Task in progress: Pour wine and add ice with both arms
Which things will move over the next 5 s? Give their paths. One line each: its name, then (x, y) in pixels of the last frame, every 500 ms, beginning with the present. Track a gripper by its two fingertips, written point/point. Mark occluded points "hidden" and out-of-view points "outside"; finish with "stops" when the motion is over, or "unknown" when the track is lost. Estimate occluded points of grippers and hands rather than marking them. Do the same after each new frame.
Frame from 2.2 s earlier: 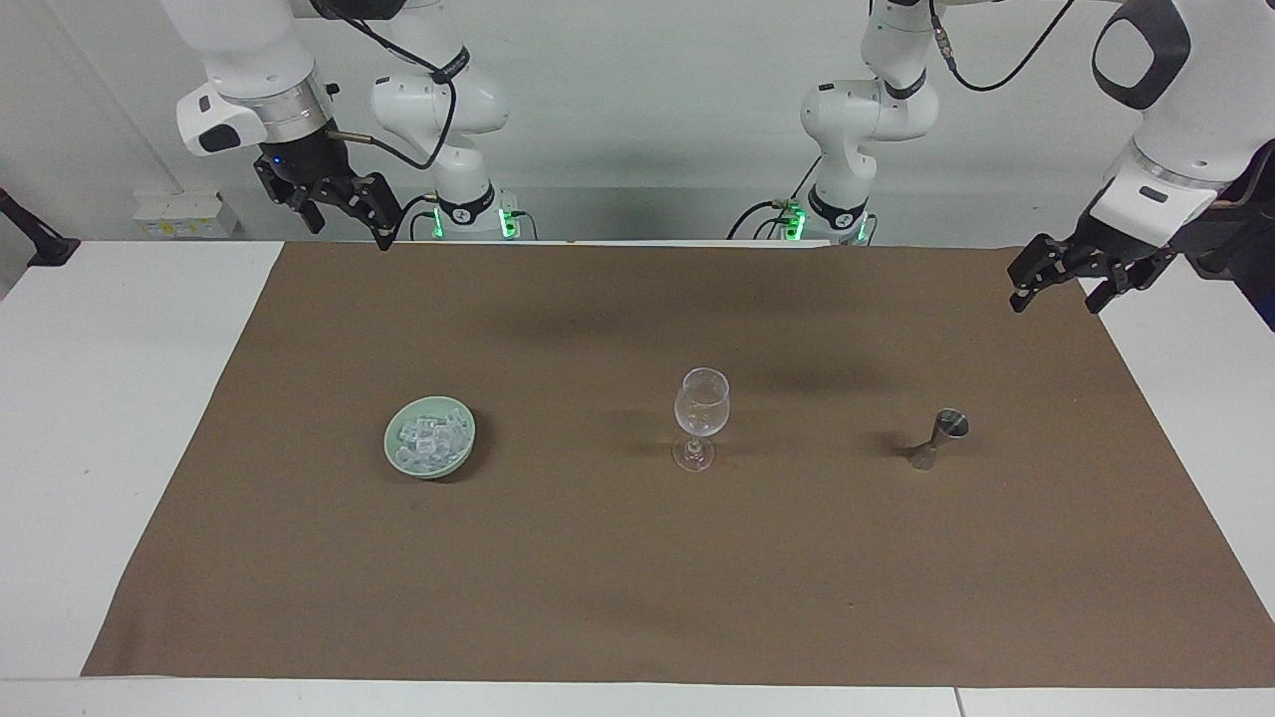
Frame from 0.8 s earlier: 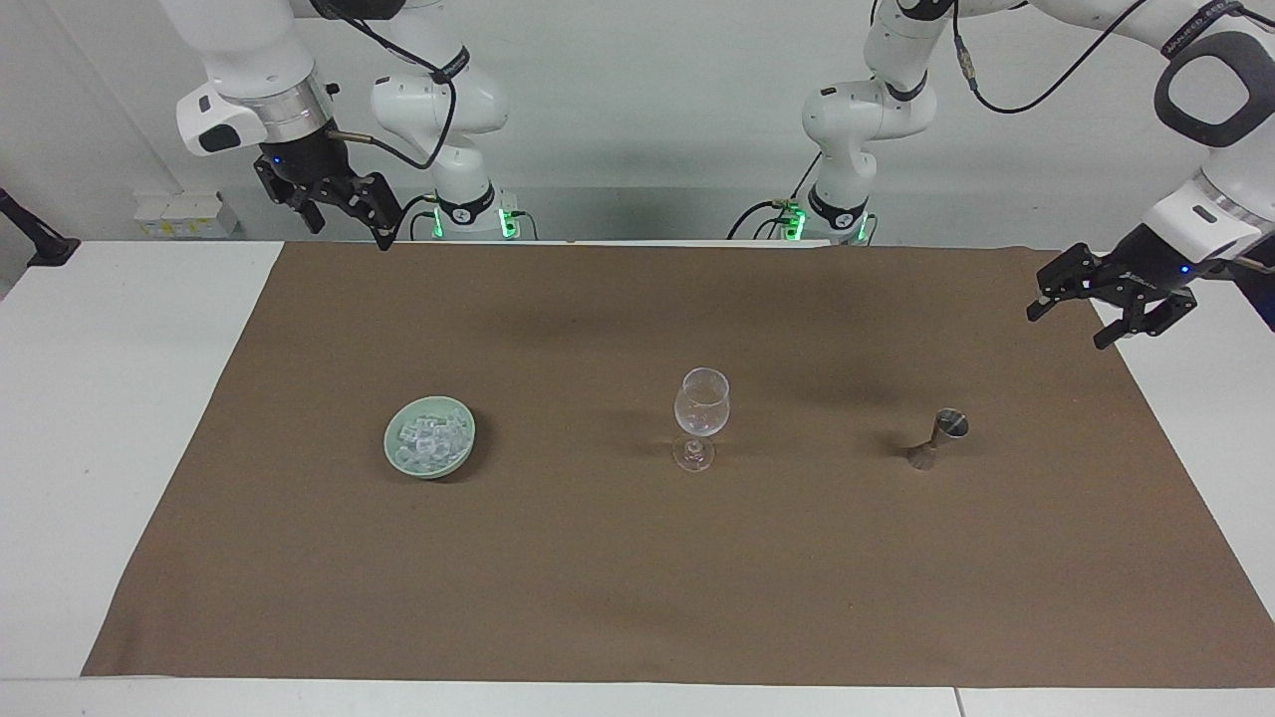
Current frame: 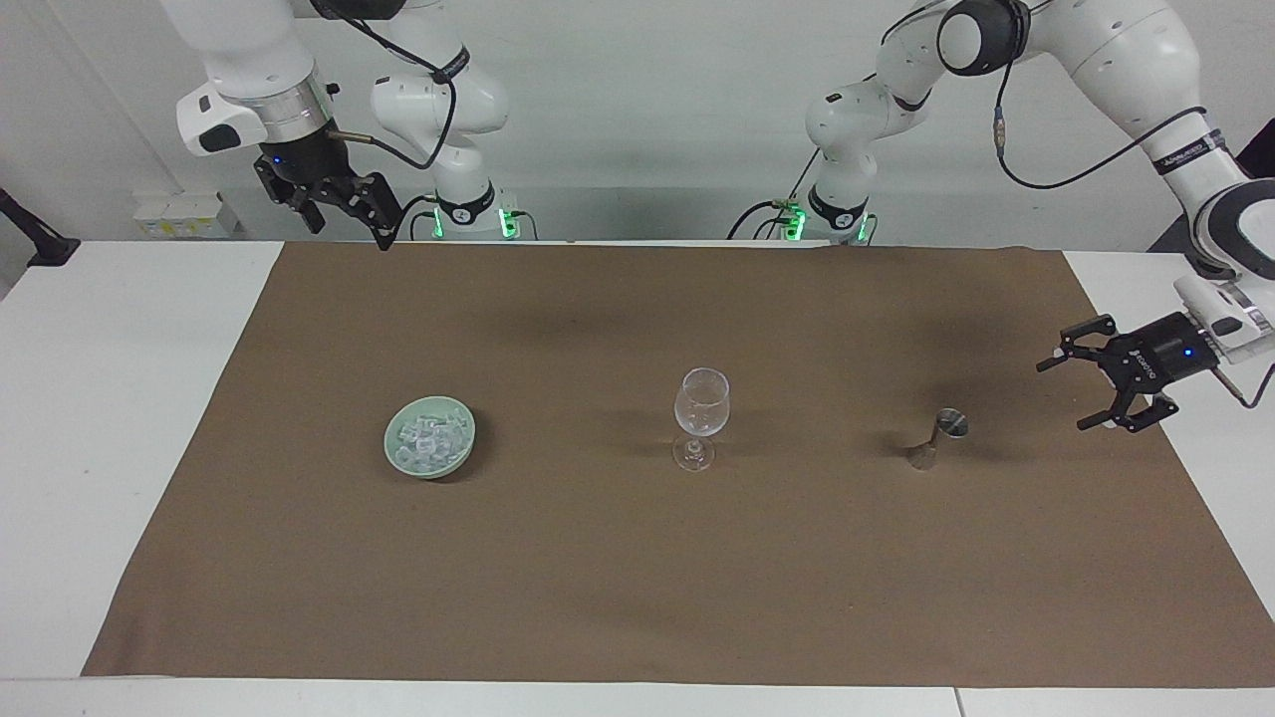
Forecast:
robot's left gripper: (1040, 372)/(1079, 425) (1020, 409)/(1051, 464) (986, 418)/(1005, 466) (954, 426)/(969, 468) (944, 427)/(957, 464) (939, 426)/(951, 463) (928, 426)/(939, 461) (921, 426)/(932, 459) (922, 429)/(930, 456) stops

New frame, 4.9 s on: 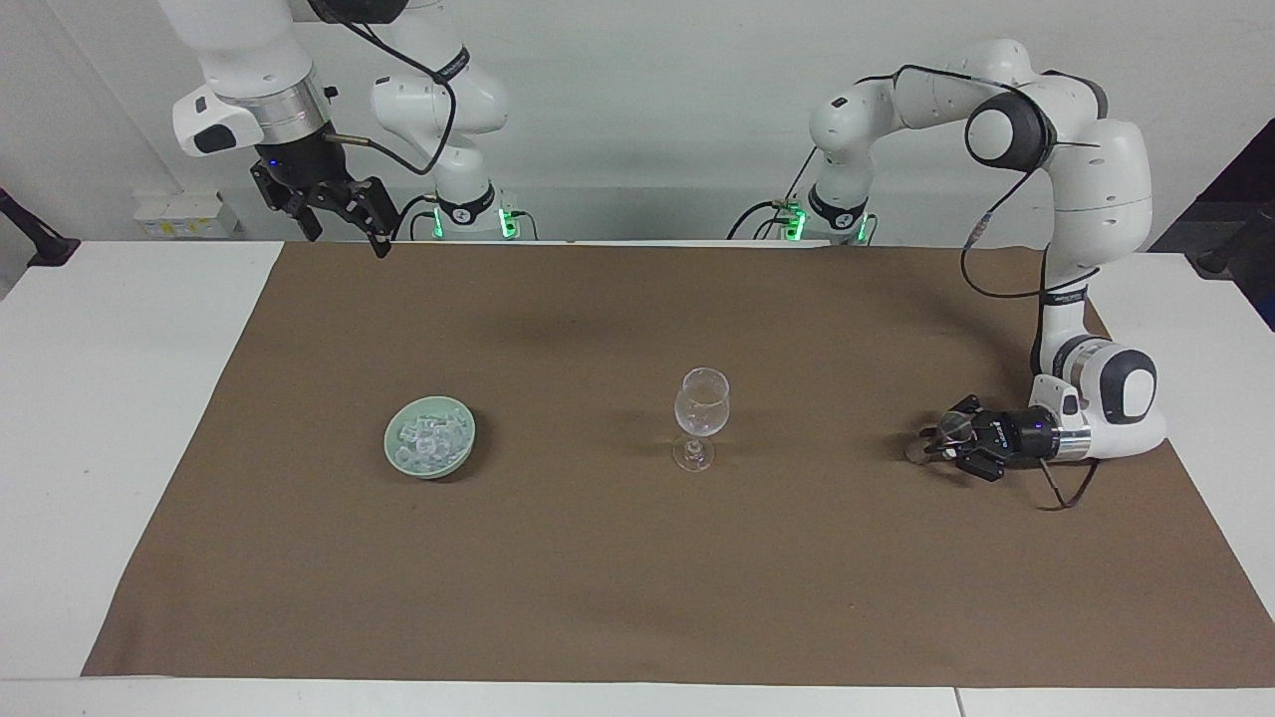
metal jigger: (934, 438) (933, 436) (918, 425) (859, 410) (826, 404) (807, 402) (805, 400) (782, 389) (773, 384) (762, 376) (766, 376)
robot's left gripper: (923, 436)/(928, 449) (921, 435)/(925, 448) (898, 419)/(902, 432) (835, 405)/(836, 417) (813, 409)/(813, 422) (795, 404)/(795, 417) (784, 393)/(784, 406) (771, 390)/(771, 403) (756, 384)/(757, 397) stops

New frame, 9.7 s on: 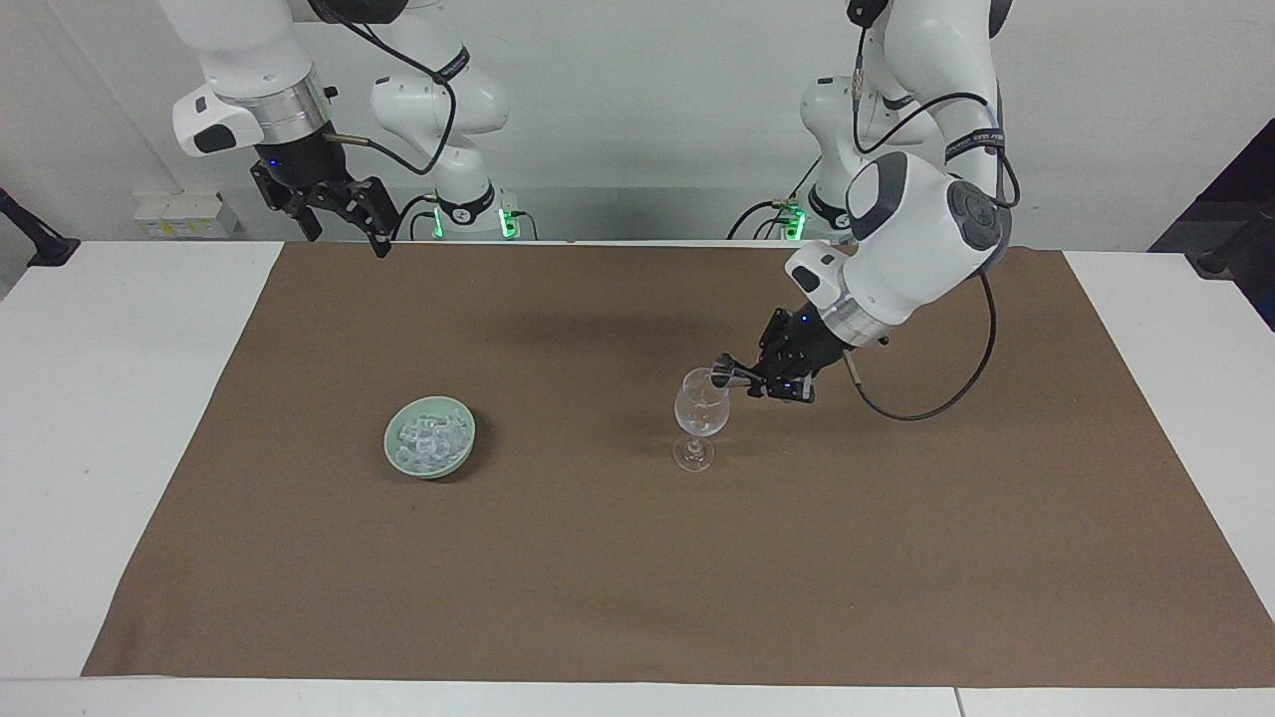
metal jigger: (757, 378) (758, 378) (758, 376) (757, 373) (757, 371) (757, 368) (769, 370) (775, 372) (788, 376) (862, 398) (969, 416)
robot's left gripper: (754, 381)/(756, 395) (754, 382)/(757, 395) (756, 380)/(759, 393) (755, 376)/(758, 389) (754, 375)/(757, 387) (756, 370)/(759, 382) (769, 375)/(772, 387) (773, 374)/(776, 386) (813, 386)/(819, 398) (903, 410)/(908, 424) (972, 421)/(977, 435)

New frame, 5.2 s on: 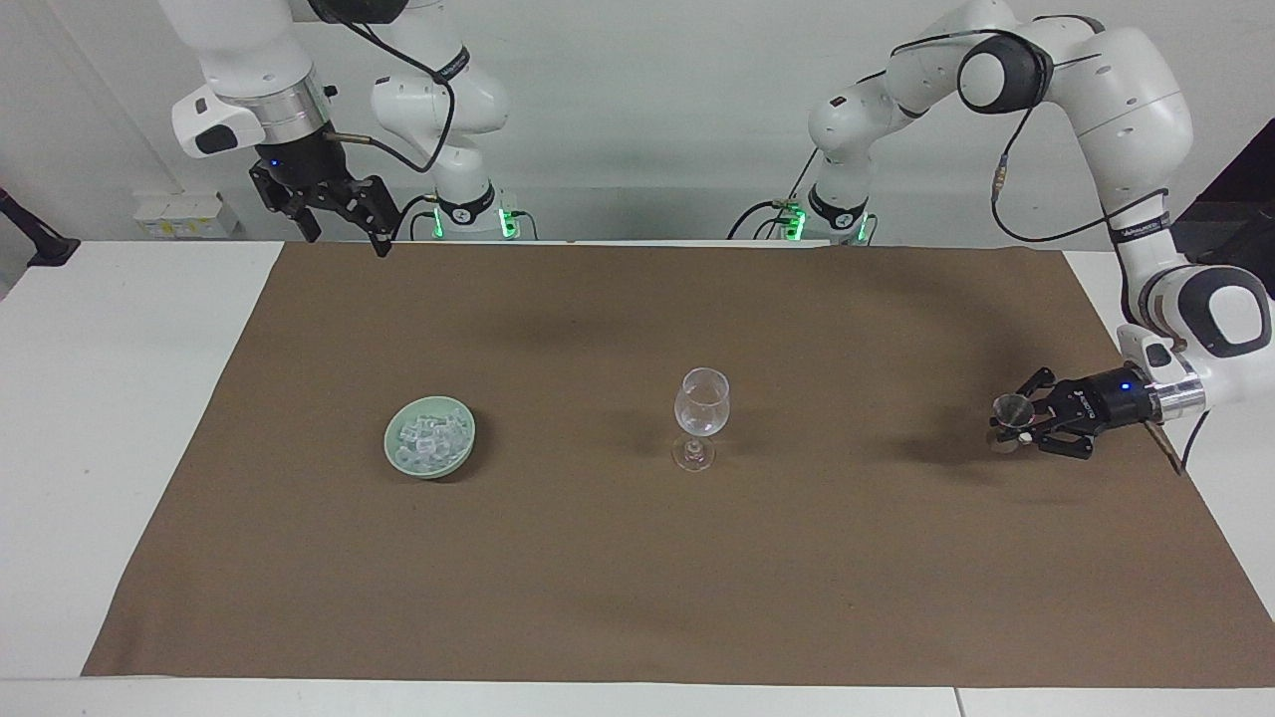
clear ice cube: (424, 442) (424, 442) (424, 442) (424, 442) (424, 442) (424, 442) (424, 444) (418, 433) (405, 404) (397, 380) (404, 336)
robot's left gripper: (993, 425)/(999, 438) (1004, 423)/(1011, 436) (996, 424)/(1002, 436) (995, 425)/(1001, 437) (994, 424)/(1002, 438) (999, 414)/(1015, 443) (1013, 399)/(1040, 447) (1068, 375)/(1096, 424) (1073, 344)/(1106, 402) (1023, 337)/(1074, 395) (981, 359)/(1056, 385)
robot's right gripper: (317, 238)/(383, 251) (318, 277)/(386, 287) (346, 362)/(409, 372) (381, 411)/(440, 418) (394, 434)/(451, 440) (401, 441)/(448, 446) (417, 446)/(437, 448) (412, 443)/(432, 445) (399, 403)/(421, 405) (387, 373)/(410, 377) (395, 335)/(418, 339)

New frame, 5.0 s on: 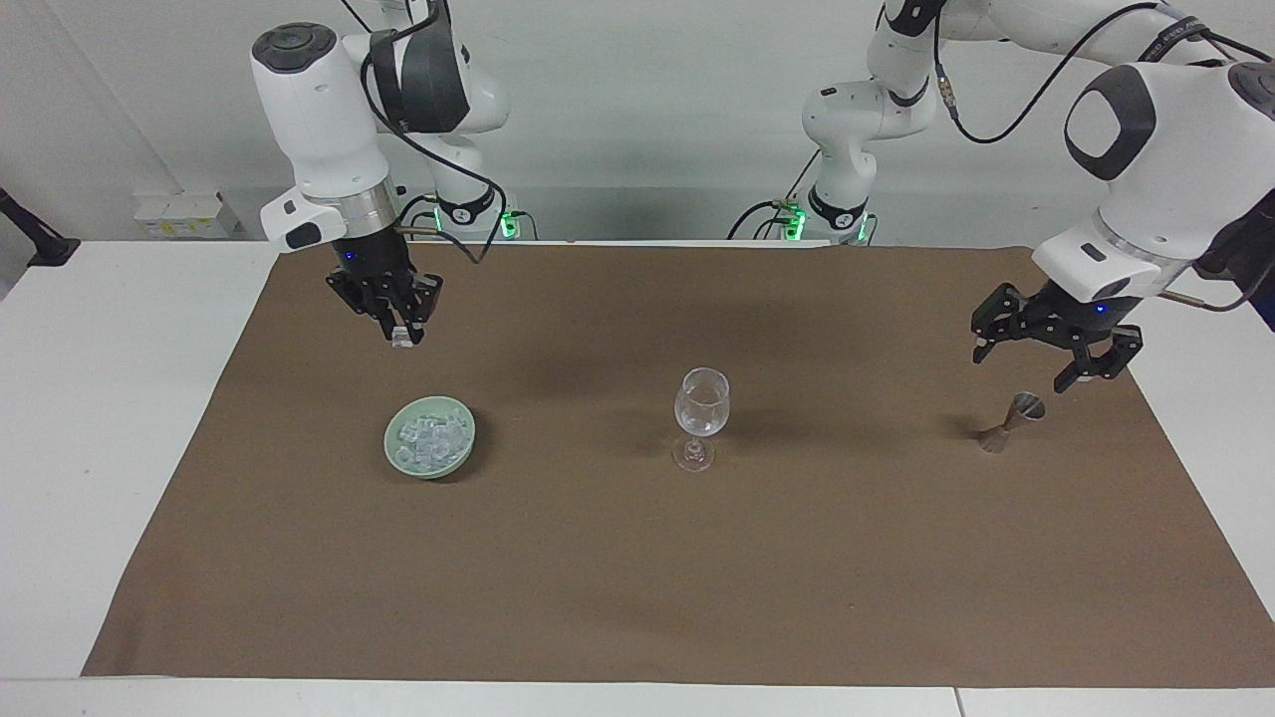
clear ice cube: (400, 337) (446, 335) (594, 360) (670, 355) (693, 361) (705, 374) (705, 374) (705, 374) (704, 398) (701, 415) (701, 416)
robot's left gripper: (980, 357)/(1054, 386) (999, 345)/(1073, 350) (989, 326)/(1060, 324) (974, 323)/(1045, 323) (975, 324)/(1046, 324) stops
robot's right gripper: (394, 336)/(416, 339) (476, 333)/(497, 338) (586, 357)/(608, 363) (668, 350)/(689, 356) (685, 359)/(707, 364) (697, 374)/(718, 379) (697, 374)/(718, 379) (698, 373)/(718, 379) (695, 372)/(720, 379) (650, 341)/(713, 356) (582, 319)/(644, 339)

